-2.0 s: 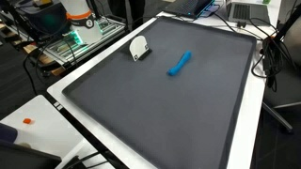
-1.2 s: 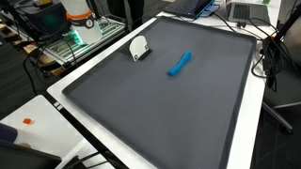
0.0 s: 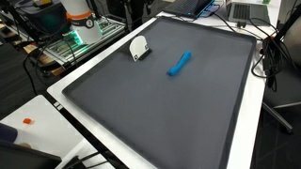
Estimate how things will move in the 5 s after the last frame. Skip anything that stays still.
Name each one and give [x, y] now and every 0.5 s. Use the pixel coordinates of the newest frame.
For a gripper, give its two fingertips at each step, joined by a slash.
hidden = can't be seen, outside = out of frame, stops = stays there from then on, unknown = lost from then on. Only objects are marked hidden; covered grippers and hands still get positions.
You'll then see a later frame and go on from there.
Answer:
white dough scraper: [139, 48] [139, 48] [139, 48] [140, 47] [142, 46] [146, 44] [157, 35] [167, 27] [176, 29] [180, 31] [182, 32]
gripper: [131, 14]/[148, 15] [128, 27]/[144, 32] [131, 34]/[146, 39] [137, 40]/[143, 42] [142, 42]/[143, 42] [147, 39]/[148, 39] [156, 28]/[157, 28] [168, 19]/[169, 19] [174, 22]/[175, 22] [178, 26]/[178, 25] [178, 25]/[179, 25]

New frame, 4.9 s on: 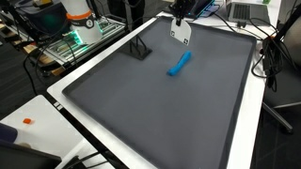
white dough scraper: [181, 31] [185, 33] [189, 37] [190, 42] [191, 44] [191, 46] [191, 48] [190, 48] [189, 49] [187, 49] [185, 48]
gripper: [178, 25]/[179, 25] [182, 27]/[182, 27] [186, 32]/[186, 32] [187, 37]/[187, 37] [188, 39]/[188, 39] [188, 41]/[189, 40] [188, 42]/[189, 42] [188, 44]/[188, 44] [187, 45]/[187, 45] [185, 45]/[186, 45] [182, 44]/[182, 43]

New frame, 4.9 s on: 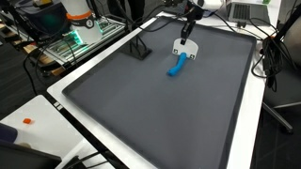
white dough scraper: [185, 49] [186, 48] [187, 46] [189, 45] [188, 48] [188, 51] [188, 53] [188, 54] [187, 55] [186, 55] [184, 54]
gripper: [183, 44]/[183, 44] [183, 43]/[183, 42] [186, 38]/[187, 37] [186, 39]/[186, 39] [184, 43]/[185, 42] [185, 46]/[186, 46] [185, 48]/[185, 48] [185, 49]/[185, 49] [184, 50]/[184, 50] [182, 50]/[182, 50] [179, 50]/[179, 49]

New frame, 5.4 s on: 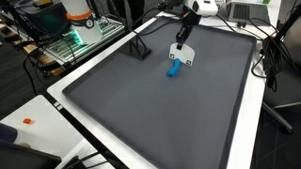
white dough scraper: [182, 54] [183, 50] [184, 45] [184, 45] [183, 48] [183, 51] [184, 55] [184, 57] [184, 59] [183, 61] [179, 61]
gripper: [179, 49]/[179, 49] [180, 45]/[180, 45] [181, 40]/[181, 39] [180, 40]/[180, 39] [179, 42]/[180, 42] [179, 46]/[180, 46] [180, 50]/[180, 49] [180, 52]/[180, 52] [180, 54]/[180, 54] [179, 56]/[179, 56] [174, 57]/[175, 56]

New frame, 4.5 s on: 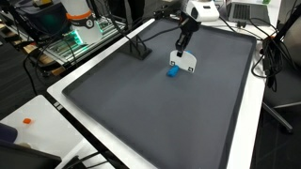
white dough scraper: [183, 61] [179, 61] [176, 61] [177, 58] [177, 57] [176, 61] [176, 63] [176, 65] [175, 66] [172, 66] [168, 66]
gripper: [179, 56]/[179, 56] [175, 57]/[175, 56] [172, 56]/[172, 55] [172, 54]/[172, 53] [173, 52]/[174, 51] [171, 56]/[172, 56] [172, 58]/[172, 58] [172, 61]/[172, 60] [171, 62]/[172, 61] [168, 62]/[168, 62] [163, 61]/[164, 61]

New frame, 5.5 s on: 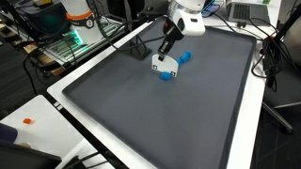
white dough scraper: [165, 65] [165, 57] [160, 52] [155, 46] [151, 46] [147, 47] [144, 47] stops
gripper: [160, 60]/[161, 60] [160, 52]/[161, 51] [156, 43]/[157, 43] [153, 37]/[154, 36] [149, 38]/[150, 38] [147, 39]/[147, 39] [144, 39]/[145, 39] stops

